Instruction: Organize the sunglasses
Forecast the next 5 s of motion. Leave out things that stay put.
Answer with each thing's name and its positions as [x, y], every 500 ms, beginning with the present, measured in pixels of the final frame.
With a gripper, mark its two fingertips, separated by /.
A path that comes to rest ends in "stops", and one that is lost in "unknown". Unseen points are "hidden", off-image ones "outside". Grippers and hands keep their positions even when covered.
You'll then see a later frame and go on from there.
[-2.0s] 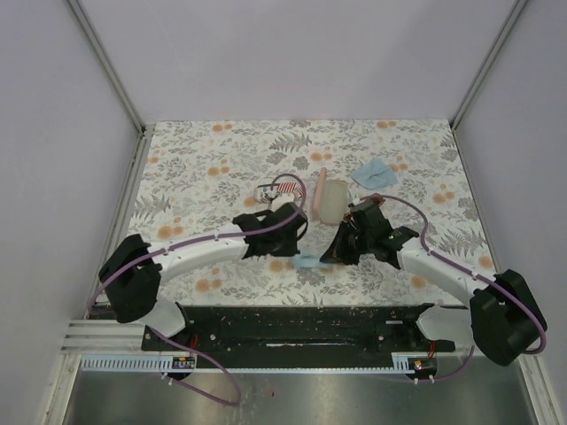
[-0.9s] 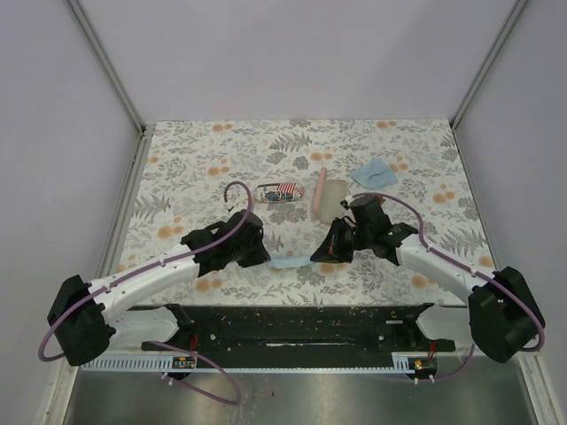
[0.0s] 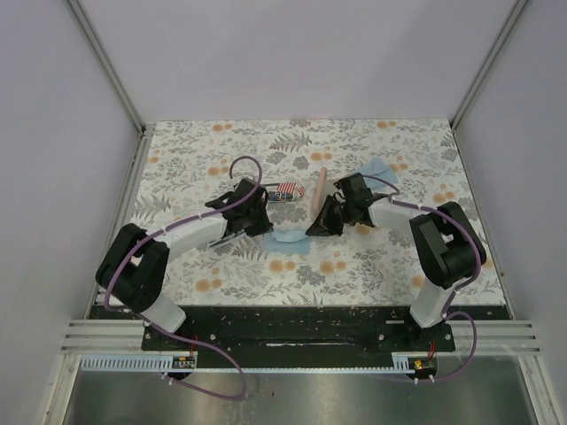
robot's left gripper: [271, 229]/[271, 229] [272, 228]/[272, 228] [270, 234]/[270, 234] [267, 238]/[267, 238] [265, 242]/[266, 242] [257, 239]/[263, 238] [258, 234]/[264, 234] [258, 235]/[263, 235] [263, 230]/[268, 230] [266, 229]/[272, 230] [274, 229]/[274, 229]
robot's right gripper: [307, 233]/[307, 233] [306, 236]/[306, 236] [307, 245]/[307, 245] [304, 250]/[304, 250] [303, 247]/[308, 250] [310, 243]/[317, 246] [307, 237]/[316, 236] [302, 235]/[308, 233] [310, 236]/[310, 236] stops

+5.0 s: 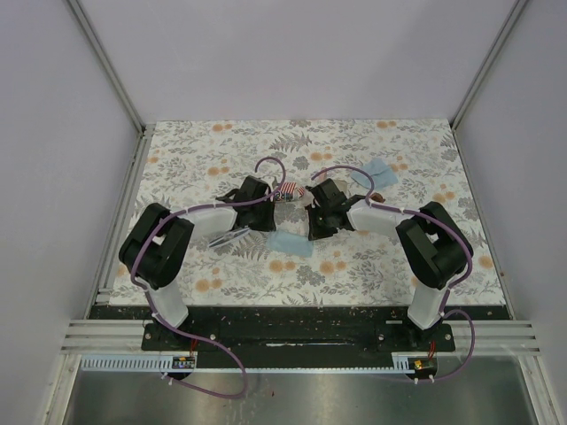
light blue cleaning cloth: [291, 243] [293, 246] [299, 244] [317, 237] [324, 235] [324, 236] [324, 236] [325, 237] [325, 240] [330, 228] [336, 215]
robot's left gripper: [275, 229]/[275, 229] [273, 235]/[273, 235] [282, 232]/[282, 232] [303, 208]/[303, 208] [295, 217]/[306, 222] [301, 227]/[309, 233] [305, 225]/[309, 229] [306, 230]/[306, 230] [305, 239]/[305, 239] [318, 239]/[318, 239] [328, 219]/[328, 219]
robot's right gripper: [310, 238]/[310, 238] [310, 241]/[310, 241] [313, 237]/[313, 237] [333, 225]/[333, 225] [338, 227]/[338, 227] [338, 227]/[338, 227] [337, 228]/[337, 228] [337, 228]/[337, 228] [338, 225]/[338, 225] [336, 209]/[336, 209] [344, 197]/[344, 197]

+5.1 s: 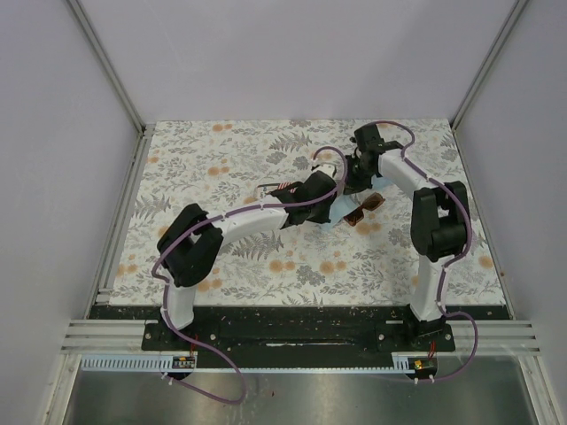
light blue cleaning cloth: [338, 212] [335, 208] [334, 200] [333, 200] [332, 200] [330, 201] [329, 201] [327, 201] [325, 202] [322, 202] [321, 201]
brown sunglasses: [364, 209] [364, 209] [364, 209] [364, 209] [363, 208] [362, 207] [361, 206] [353, 203] [345, 199] [333, 198] [329, 204]
robot's left gripper: [326, 215]/[326, 215] [314, 221]/[314, 222] [310, 217]/[311, 218] [302, 220]/[303, 220] [288, 221]/[289, 221] [281, 227]/[282, 227] [277, 230]/[278, 230] stops
robot's right gripper: [345, 193]/[345, 193] [337, 190]/[337, 190] [332, 181]/[332, 181] [333, 178]/[342, 179] [358, 187]/[376, 199] [360, 195]/[372, 207] [363, 203]/[363, 203] [357, 197]/[357, 197] [347, 192]/[347, 192] [331, 190]/[331, 190] [327, 203]/[327, 203]

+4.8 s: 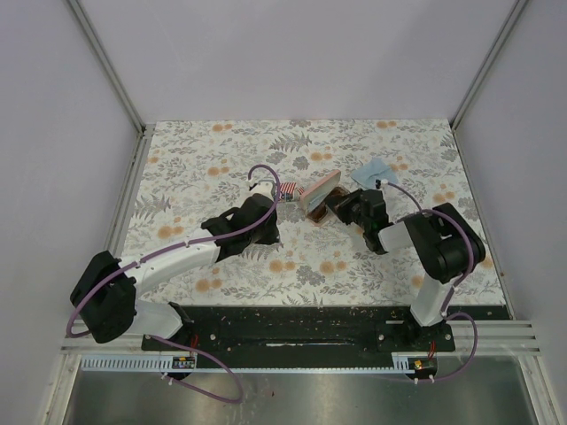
light blue cleaning cloth: [321, 201] [321, 201] [321, 201] [321, 204] [320, 216] [319, 219] [319, 219] [316, 215] [315, 213] [316, 215] hidden
pink glasses case: [323, 198] [324, 198] [324, 198] [323, 201] [322, 214] [322, 216] [322, 216] [319, 214] [318, 213] [320, 215] [321, 217]
brown sunglasses: [329, 204] [329, 205] [330, 205] [329, 209] [329, 222] [327, 225] [327, 225] [323, 222] [322, 220] [322, 220] hidden
robot's left gripper: [276, 232]/[277, 232] [276, 232]/[277, 232] [276, 231]/[277, 231] [281, 204]/[283, 204] [301, 193]/[308, 193] [309, 201]/[314, 201] [306, 195]/[311, 194] [311, 197]/[314, 197] [310, 197]/[311, 197] [321, 205]/[321, 205] [311, 217]/[311, 217]
robot's right gripper: [327, 200]/[327, 200] [329, 202]/[329, 202] [330, 200]/[330, 200] [329, 205]/[329, 205] [329, 219]/[329, 219] [328, 222]/[329, 225] [333, 220]/[336, 224] [334, 230]/[334, 230] [331, 227]/[331, 227] [331, 227]/[331, 227] [336, 229]/[336, 230]

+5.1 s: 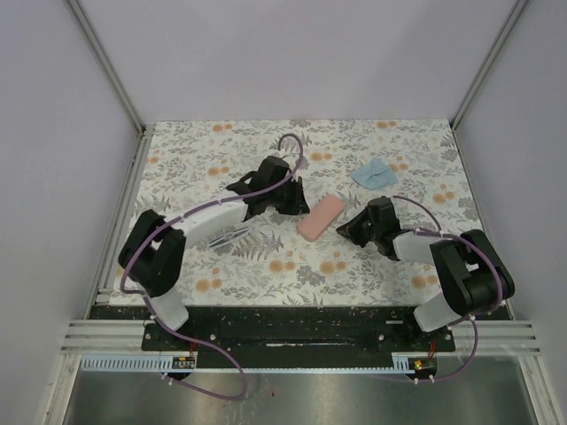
pink glasses case: [321, 218] [321, 218] [321, 218] [321, 218] [329, 220] [383, 223] [402, 227] stops
robot's left gripper: [308, 211]/[309, 211] [258, 217]/[269, 217] [235, 223]/[258, 219] [227, 226]/[250, 222] [224, 229]/[247, 225] [226, 231]/[249, 228] [228, 227]/[252, 225] [262, 172]/[289, 182] [276, 170]/[292, 190] [277, 176]/[290, 196] [274, 184]/[283, 198]
robot's right gripper: [338, 228]/[339, 230] [330, 200]/[350, 218] [313, 205]/[337, 219] [311, 212]/[334, 226] [319, 213]/[338, 225] [400, 218]/[415, 240] [375, 194]/[398, 212] [367, 201]/[390, 219] [364, 208]/[388, 225] stops

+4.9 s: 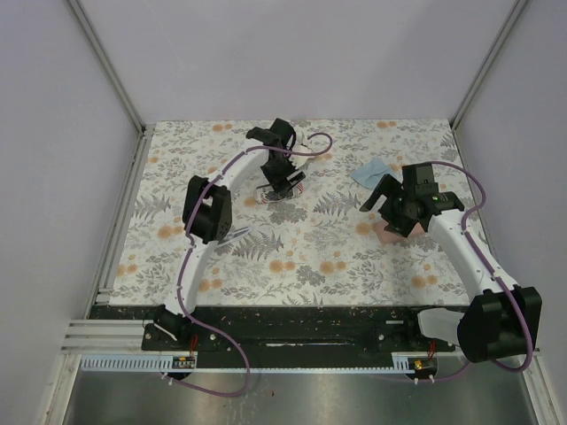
flag-print glasses case: [279, 192] [284, 202] [309, 201] [317, 184] [325, 188] [330, 195] [333, 199] [326, 217] [318, 235] [316, 240] [315, 239]
robot's left gripper: [274, 183]/[284, 197] [280, 196]/[289, 204] [302, 202]/[313, 200] [317, 187]/[317, 179] [325, 191]/[323, 183] [332, 197]/[331, 189] [329, 200]/[332, 194] [316, 207]/[330, 204] [320, 214]/[320, 214] [300, 222]/[305, 222] [292, 245]/[308, 245]
robot's right gripper: [361, 209]/[385, 227] [360, 209]/[382, 227] [340, 205]/[356, 218] [333, 192]/[341, 197] [332, 190]/[335, 194] [330, 195]/[334, 198] [332, 200]/[338, 203] [331, 209]/[343, 216] [330, 214]/[348, 225] [334, 218]/[353, 228] [329, 237]/[350, 245]

